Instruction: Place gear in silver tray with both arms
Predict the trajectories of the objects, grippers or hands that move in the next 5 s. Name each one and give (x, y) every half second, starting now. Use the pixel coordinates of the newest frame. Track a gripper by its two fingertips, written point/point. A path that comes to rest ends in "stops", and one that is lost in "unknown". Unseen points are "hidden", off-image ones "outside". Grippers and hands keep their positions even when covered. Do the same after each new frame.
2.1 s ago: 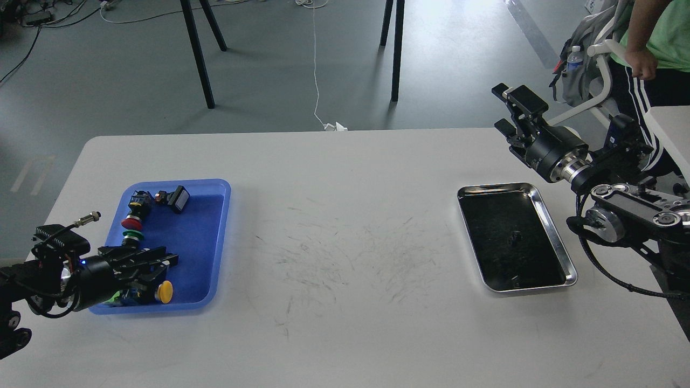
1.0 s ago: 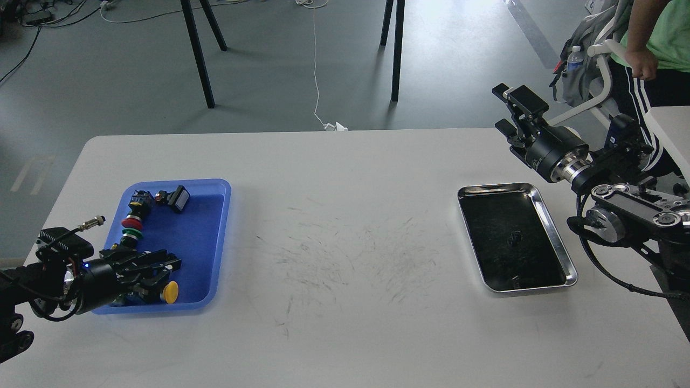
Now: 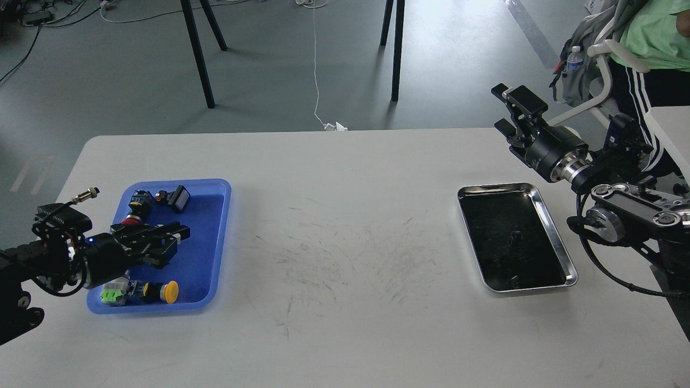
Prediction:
robot's left gripper: (187, 232)/(181, 229) (262, 175)/(257, 170) (378, 214)/(374, 208) (414, 236)/(409, 228) (405, 244)/(398, 233) (411, 246)/(398, 229) (390, 169)/(361, 153) (310, 87)/(281, 93) (236, 46)/(228, 79) (184, 6)/(204, 52) (185, 17)/(206, 63)
robot's right gripper: (497, 89)/(499, 121) (498, 84)/(500, 116) (514, 58)/(512, 93) (524, 56)/(521, 91) (523, 59)/(521, 94) (521, 63)/(520, 98) (517, 64)/(515, 99) (496, 85)/(502, 116) (466, 115)/(486, 137) (440, 161)/(470, 154) (411, 198)/(435, 173)

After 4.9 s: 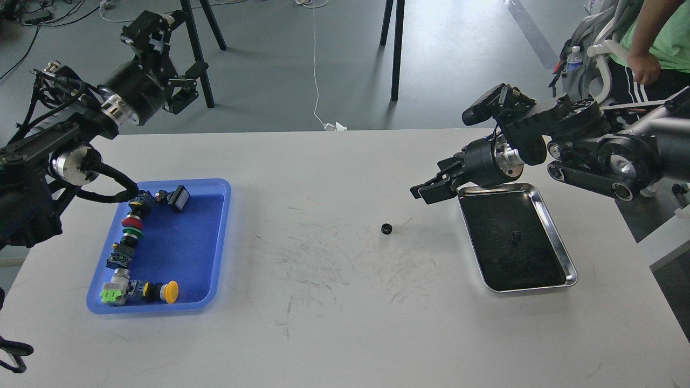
robot's left gripper: (182, 16)/(203, 62) (190, 19)/(211, 65) (187, 22)/(208, 67) (187, 24)/(208, 69) (184, 23)/(205, 69) (181, 23)/(202, 68) (178, 24)/(200, 69) (177, 27)/(198, 72) (173, 28)/(194, 73) (173, 31)/(194, 76) (174, 35)/(196, 79)
robot's right gripper: (417, 193)/(442, 170) (395, 216)/(415, 187) (386, 238)/(402, 212) (389, 237)/(403, 214) (392, 230)/(406, 209) (378, 229)/(394, 208) (379, 235)/(395, 215) (382, 240)/(396, 222) (383, 235)/(392, 223) (386, 232)/(391, 226) (380, 212)/(382, 209)

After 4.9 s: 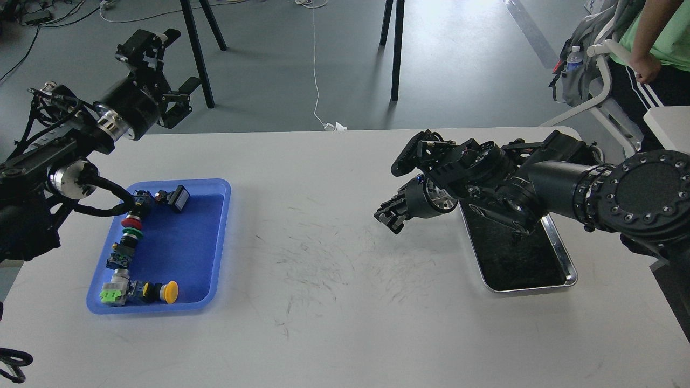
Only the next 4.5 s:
robot's left gripper: (174, 34)/(195, 78) (178, 42)/(198, 85) (181, 44)/(200, 87) (190, 48)/(209, 90) (190, 49)/(209, 91) (193, 51)/(212, 93) (192, 51)/(210, 93) (210, 43)/(232, 85) (194, 45)/(216, 86) (194, 45)/(217, 86)
robot's right gripper: (382, 217)/(384, 214) (435, 190)/(438, 187) (493, 209)/(497, 206) (500, 211)/(505, 206) (494, 214)/(512, 197) (452, 132)/(479, 122) (500, 31)/(513, 61) (539, 20)/(529, 62) (534, 29)/(517, 73) (536, 35)/(502, 78)

